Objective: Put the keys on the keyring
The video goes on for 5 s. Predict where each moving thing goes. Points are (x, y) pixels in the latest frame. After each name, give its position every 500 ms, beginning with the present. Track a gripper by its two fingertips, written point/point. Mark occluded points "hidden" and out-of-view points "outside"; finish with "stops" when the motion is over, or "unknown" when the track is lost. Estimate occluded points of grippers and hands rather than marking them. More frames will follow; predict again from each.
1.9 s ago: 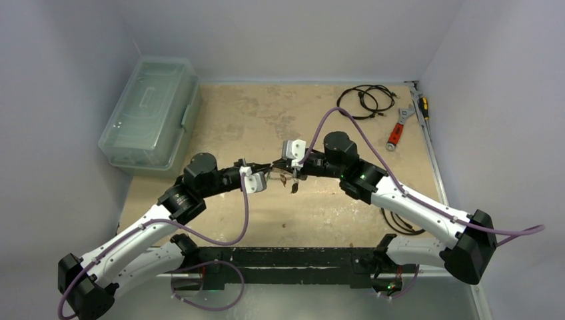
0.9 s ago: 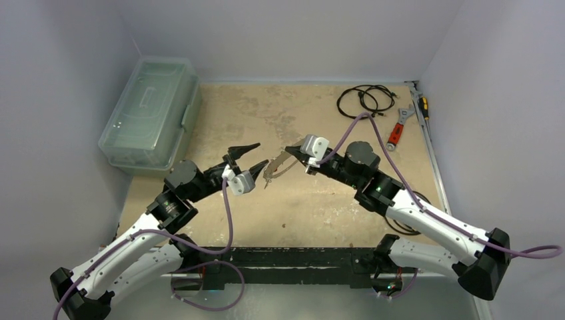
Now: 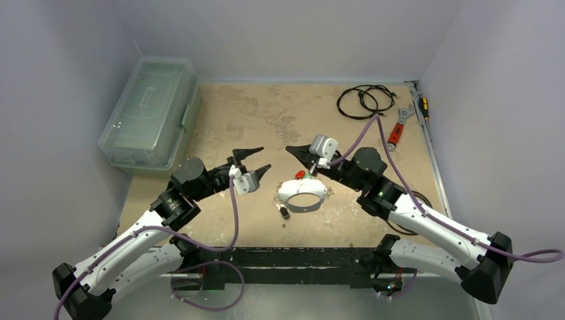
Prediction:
large flat metal keyring: (303, 195) (303, 195) (303, 195) (303, 195) (303, 195) (299, 199) (296, 205) stops
key with black tag: (283, 211) (282, 212) (282, 212) (282, 212) (282, 212) (281, 218) (281, 226) (282, 231) stops
key with red tag: (300, 175) (300, 175) (300, 175) (300, 175) (299, 175) (293, 178) (287, 185) (283, 190) stops
key with green tag: (310, 175) hidden hidden hidden (307, 179) (302, 182) (295, 186) (292, 189) (292, 190) hidden hidden
robot's left gripper: (264, 148)/(270, 164) (263, 140)/(273, 156) (272, 137)/(283, 150) (269, 137)/(281, 149) (269, 137)/(281, 149) (269, 137)/(281, 149) (269, 137)/(281, 149) (269, 137)/(280, 149) (268, 136)/(280, 149) stops
robot's right gripper: (286, 147)/(286, 147) (290, 166)/(302, 161) (299, 170)/(312, 169) (300, 173)/(311, 172) (304, 176)/(315, 176) (303, 175)/(307, 175) (282, 180)/(294, 176) (289, 185)/(304, 183) (287, 187)/(297, 185) (286, 188)/(291, 187) (284, 186)/(288, 185)

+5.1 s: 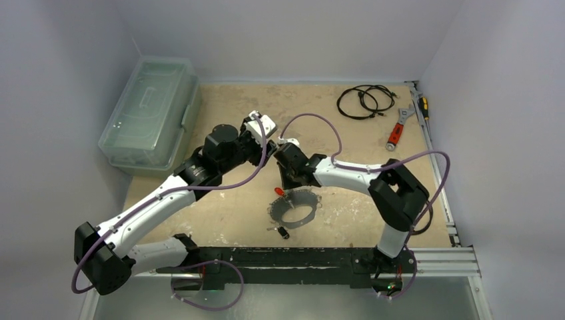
large flat metal keyring: (295, 209) (283, 184) (274, 164) (278, 163) (286, 172) (290, 188) (306, 200) (295, 196) (296, 190) (293, 183) (293, 178)
key with black tag: (282, 232) (270, 202) (260, 180) hidden hidden (303, 202) hidden (282, 220) hidden (270, 195) (270, 191)
key with red tag: (281, 194) (273, 178) (266, 166) hidden (293, 175) hidden (323, 201) (284, 199) (278, 184) (284, 180) (286, 177)
key with green tag: hidden hidden hidden hidden hidden (294, 174) hidden hidden hidden hidden (290, 159)
robot's left gripper: (264, 134)/(276, 147) (256, 129)/(269, 142) (240, 122)/(256, 132) (229, 118)/(246, 126) stops
robot's right gripper: (284, 184)/(289, 183) (279, 162)/(284, 161) (265, 127)/(269, 126) (269, 159)/(273, 157) (280, 148)/(284, 146) (294, 166)/(298, 165) (293, 179)/(298, 178) (289, 170)/(293, 168) (290, 159)/(294, 158) (286, 154)/(290, 153) (284, 146)/(289, 145)

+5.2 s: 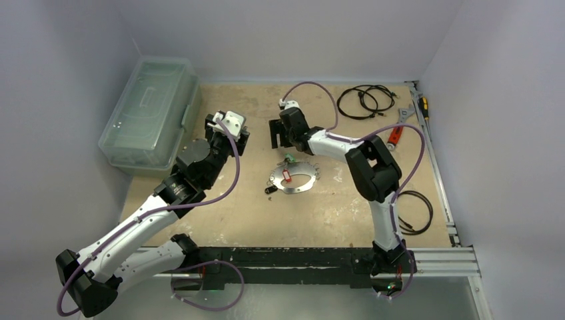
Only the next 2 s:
robot's right gripper: (274, 141)/(293, 137) (285, 89)/(311, 86) (325, 112)/(353, 109) (326, 146)/(349, 144) (323, 145)/(345, 143)

